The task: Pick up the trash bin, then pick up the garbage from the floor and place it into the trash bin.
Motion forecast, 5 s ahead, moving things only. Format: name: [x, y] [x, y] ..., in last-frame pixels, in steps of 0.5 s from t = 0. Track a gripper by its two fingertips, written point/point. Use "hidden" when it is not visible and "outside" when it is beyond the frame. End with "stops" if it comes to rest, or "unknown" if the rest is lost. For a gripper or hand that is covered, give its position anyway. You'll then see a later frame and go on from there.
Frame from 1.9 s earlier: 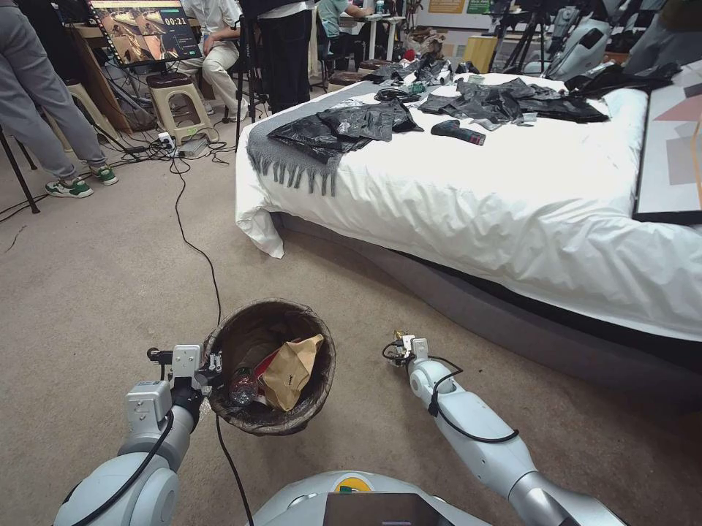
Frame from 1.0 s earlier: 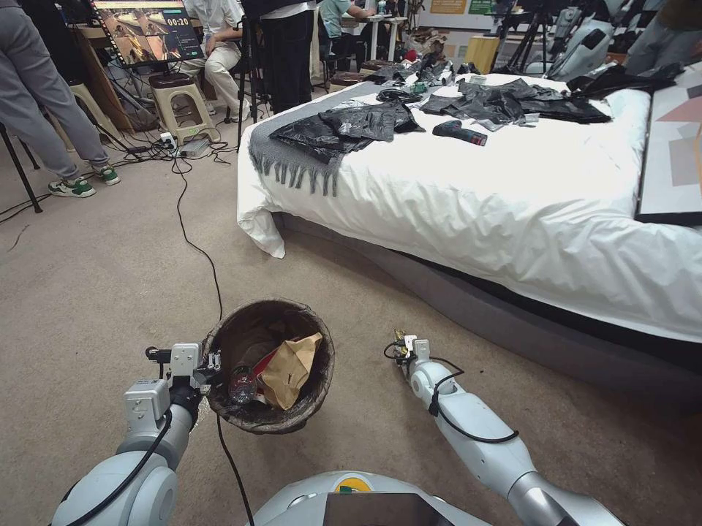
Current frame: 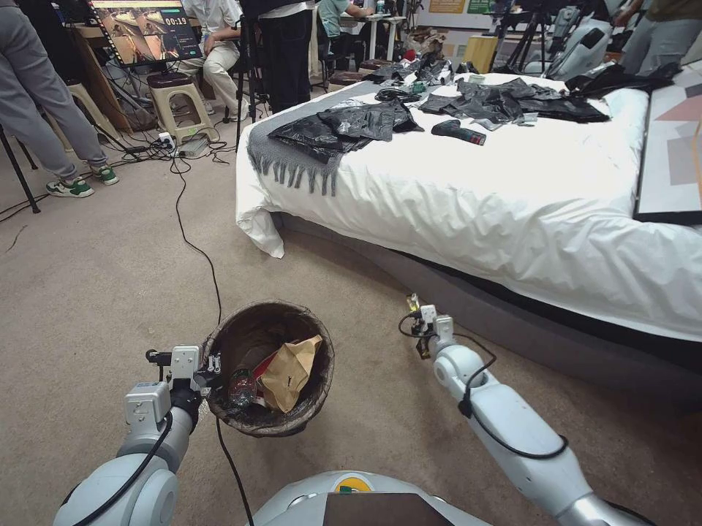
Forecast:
gold foil snack wrapper: [418, 324] [386, 313] [355, 302] [324, 290] [290, 325] [280, 343] [268, 360] [259, 369] [253, 362] [253, 357] [252, 368]
robot's right gripper: [416, 313]/[415, 313] [408, 265]/[407, 265] [348, 259]/[348, 259] [307, 281]/[307, 282] [279, 325]/[279, 325] [272, 342]/[270, 344] [275, 326]/[256, 354] [291, 299]/[257, 341] [360, 249]/[321, 273] [479, 262]/[428, 275] [520, 281]/[462, 286]

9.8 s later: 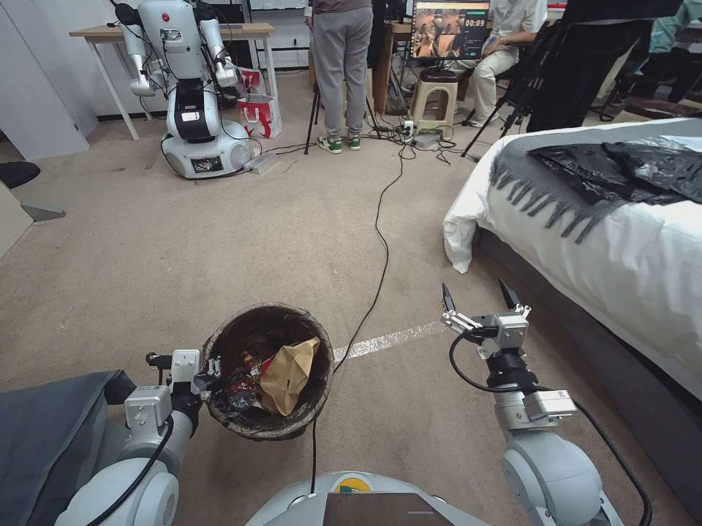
dark brown trash bin: [268, 372] [264, 369] [255, 369] [247, 368] [250, 368] [252, 371] [254, 375] [256, 380] [255, 385] [254, 389] [256, 392]
gold foil snack wrapper: [251, 367] [248, 367] [242, 370] [236, 375] [240, 377] [243, 379] [247, 383] [250, 389] [251, 392] [251, 396] [252, 398]
robot's left gripper: [219, 343]/[221, 343] [217, 343]/[218, 343] [200, 350]/[202, 350] [194, 355]/[195, 354] [197, 357]/[199, 356] [201, 359]/[202, 358] [203, 364]/[205, 363] [208, 370]/[209, 369] [211, 375]/[212, 375] [210, 384]/[211, 384] [211, 386]/[214, 385]

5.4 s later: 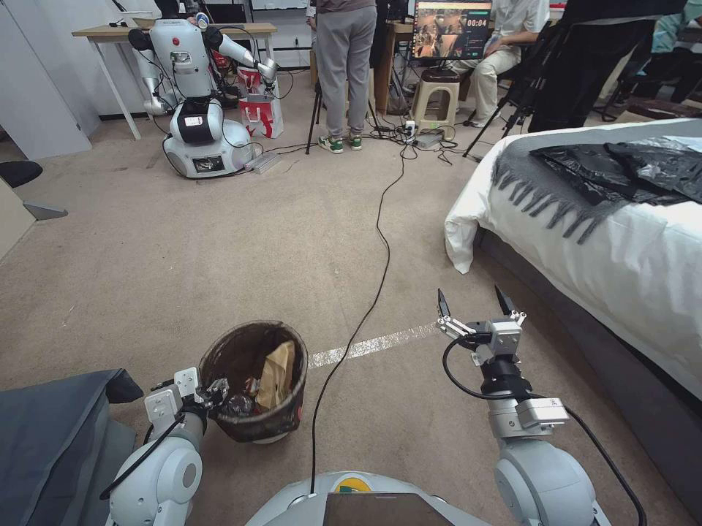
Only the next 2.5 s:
robot's left gripper: [202, 383]/[224, 375] [183, 378]/[230, 361] [173, 355]/[224, 340] [158, 304]/[219, 300] [153, 311]/[218, 309] [153, 312]/[218, 309]

